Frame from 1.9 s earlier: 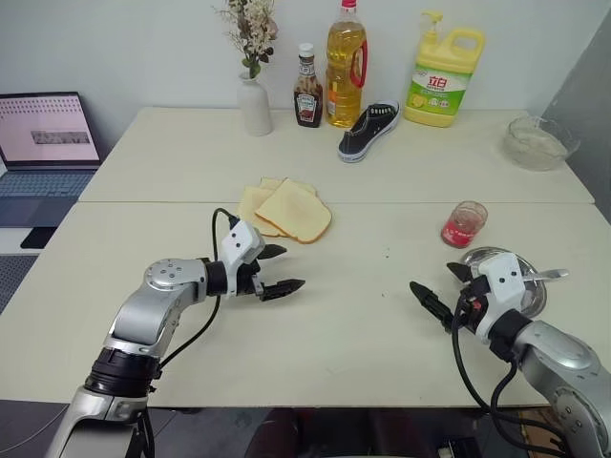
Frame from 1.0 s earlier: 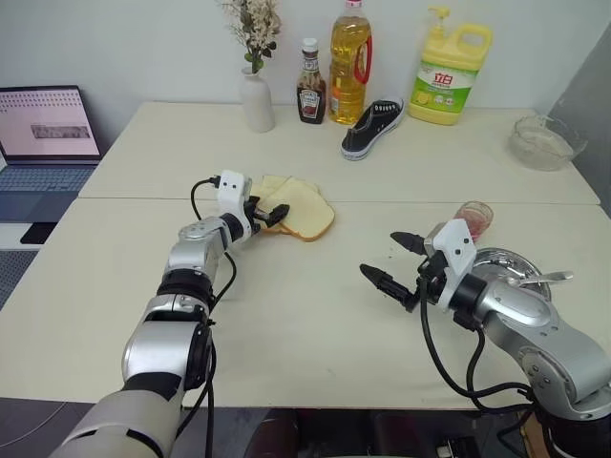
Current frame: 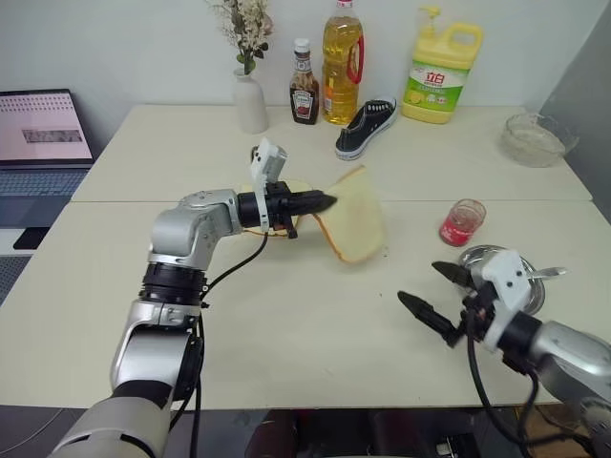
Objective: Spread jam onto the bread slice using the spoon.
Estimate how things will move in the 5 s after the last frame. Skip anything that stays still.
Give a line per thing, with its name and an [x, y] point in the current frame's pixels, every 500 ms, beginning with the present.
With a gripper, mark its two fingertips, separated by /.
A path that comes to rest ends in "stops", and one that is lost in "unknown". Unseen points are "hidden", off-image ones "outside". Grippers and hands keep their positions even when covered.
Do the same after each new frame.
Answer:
white bread slice: [352, 216] [348, 304] [363, 276] [353, 289] stops
metal spoon: [526, 279] [526, 279] [526, 279] [526, 279] [526, 279] [525, 278] [523, 276] [522, 276] [527, 271] [523, 200] [500, 191]
left gripper: [337, 200]/[327, 195] [336, 282]/[330, 274] [352, 255]/[346, 249] [343, 268]/[338, 260] [341, 260]/[333, 233] [358, 247]/[347, 209] [381, 267]/[369, 225] [390, 273]/[378, 228] [390, 270]/[376, 226] [386, 263]/[372, 220] [386, 258]/[370, 216]
right gripper: [398, 293]/[432, 264] [407, 318]/[442, 291] [407, 316]/[441, 289] [407, 315]/[441, 287] [437, 306]/[477, 286] [493, 284]/[531, 276] [527, 265]/[538, 257] [540, 251]/[542, 244] [546, 254]/[548, 249] [541, 168]/[544, 162] [509, 159]/[512, 153]

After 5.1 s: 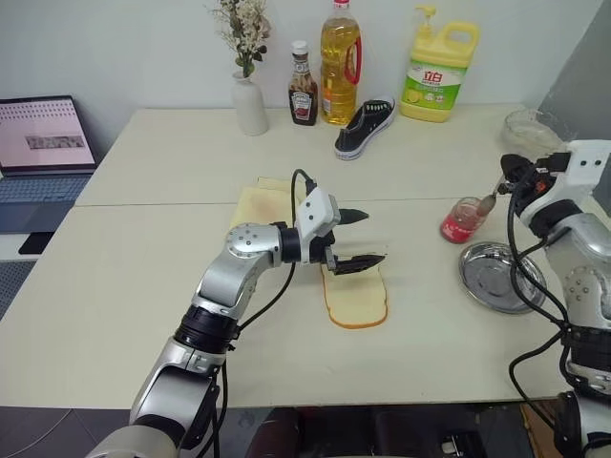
metal spoon: [495, 193] [475, 200] [471, 207] [473, 210] [481, 201] [491, 196] [499, 191] [496, 186] [459, 179] [384, 219] [374, 249]
left gripper: [386, 257]/[369, 216] [383, 251]/[365, 210] [381, 250]/[364, 209] [382, 250]/[365, 209] [385, 249]/[368, 207] [385, 249]/[368, 207] [385, 249]/[368, 208] [377, 252]/[361, 211] [336, 274]/[323, 232] [299, 307]/[288, 265] [303, 308]/[291, 265]
right gripper: [501, 161]/[504, 156] [478, 170]/[482, 165] [474, 184]/[478, 179] [479, 195]/[483, 190] [495, 184]/[499, 179] [513, 177]/[518, 171] [528, 171]/[533, 166] [526, 165]/[531, 160] [489, 154]/[493, 149] [403, 188]/[405, 184] [383, 221]/[385, 216]

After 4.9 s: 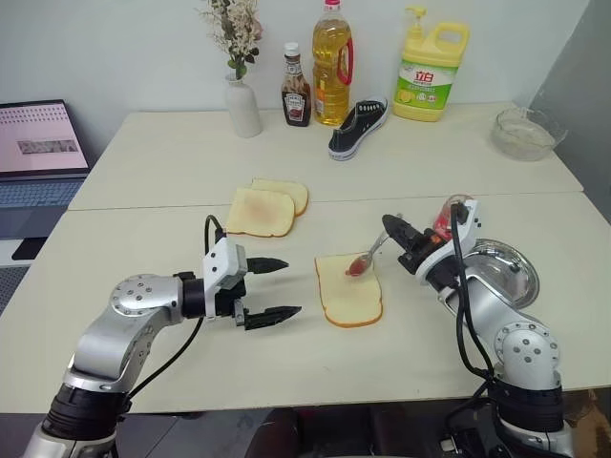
metal spoon: [373, 249] [376, 250] [371, 255] [367, 258] [365, 261] [362, 265] [360, 268] [367, 272] [376, 277] [379, 287] [363, 278]
left gripper: [302, 308]/[289, 265] [310, 306]/[298, 262] [310, 304]/[298, 260] [310, 304]/[298, 260] [311, 304]/[299, 260] [314, 304]/[301, 260] [317, 304]/[304, 260] stops
right gripper: [383, 220]/[385, 216] [382, 221]/[385, 217] [376, 226]/[379, 221] [369, 228]/[372, 224] [367, 231]/[370, 227] [369, 236]/[372, 232] [371, 240]/[373, 237] [379, 244]/[382, 241] [386, 250]/[389, 247] [387, 260]/[390, 257] [372, 251]/[374, 248]

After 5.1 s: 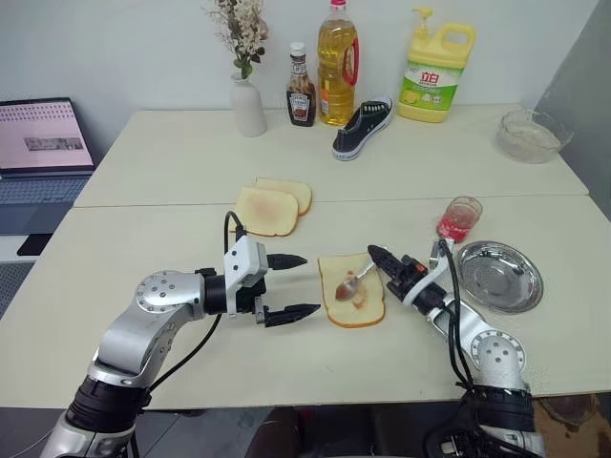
white bread slice: [353, 290] [353, 290] [353, 290] [353, 290] [353, 290] [343, 290] [341, 290] [345, 291] [351, 291] stops
metal spoon: [359, 276] [366, 255] [372, 266] [376, 281] [378, 286] [362, 271] [345, 273] [373, 270] [423, 260] [505, 261] [538, 270]
left gripper: [321, 305]/[308, 261] [323, 305]/[308, 260] [323, 306]/[309, 261] [323, 307]/[310, 262] [320, 312]/[307, 266] [320, 311]/[308, 265] [321, 310]/[310, 265] [339, 304]/[328, 257] [366, 296]/[357, 245] [411, 297]/[405, 245] [438, 292]/[431, 242]
right gripper: [368, 249]/[370, 245] [376, 230]/[379, 226] [384, 240]/[386, 237] [387, 255]/[390, 252] [388, 260]/[390, 258] [372, 246]/[375, 243] [353, 247]/[356, 243] [384, 242]/[387, 238] [442, 230]/[445, 225] [532, 237]/[535, 232] [563, 254]/[568, 249]

